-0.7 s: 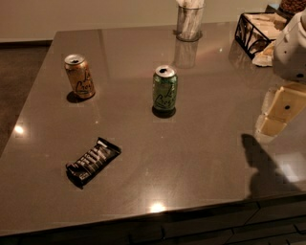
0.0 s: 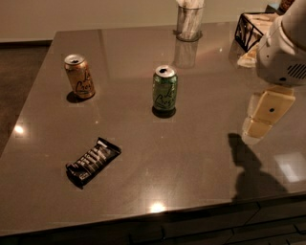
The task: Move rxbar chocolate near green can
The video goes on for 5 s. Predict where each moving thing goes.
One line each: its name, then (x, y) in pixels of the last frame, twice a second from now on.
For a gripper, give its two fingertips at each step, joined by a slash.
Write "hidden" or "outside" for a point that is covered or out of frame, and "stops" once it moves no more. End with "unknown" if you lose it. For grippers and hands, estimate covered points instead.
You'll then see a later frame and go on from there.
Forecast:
black chocolate RXBAR: (93, 161) (93, 161) (93, 161) (93, 161) (93, 161) (93, 161) (93, 161) (93, 161) (93, 161) (93, 170) (98, 159)
robot gripper: (249, 142)/(245, 126) (225, 147)/(223, 129) (200, 155)/(198, 135) (176, 165)/(173, 142) (152, 175)/(148, 150) (138, 180)/(132, 155) (124, 186)/(116, 160) (118, 194)/(107, 165) (109, 200)/(98, 167) (102, 192)/(95, 169) (106, 170)/(103, 157)

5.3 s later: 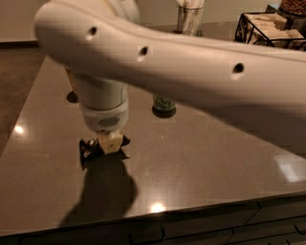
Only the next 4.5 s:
black chocolate RXBAR: (104, 145) (132, 118) (159, 100) (180, 100) (192, 104) (192, 108) (184, 107) (181, 106) (180, 110) (182, 116)
green LaCroix can: (165, 89) (166, 88) (171, 85) (172, 76) (170, 70) (166, 69) stops
robot gripper: (111, 151)/(109, 144) (138, 125)/(137, 117) (164, 106)/(164, 99) (184, 106)/(184, 99) (197, 111)/(197, 103) (197, 115)/(196, 107) (189, 114)/(189, 106) (186, 114)/(186, 105) (184, 118)/(184, 110) (184, 129)/(184, 114)

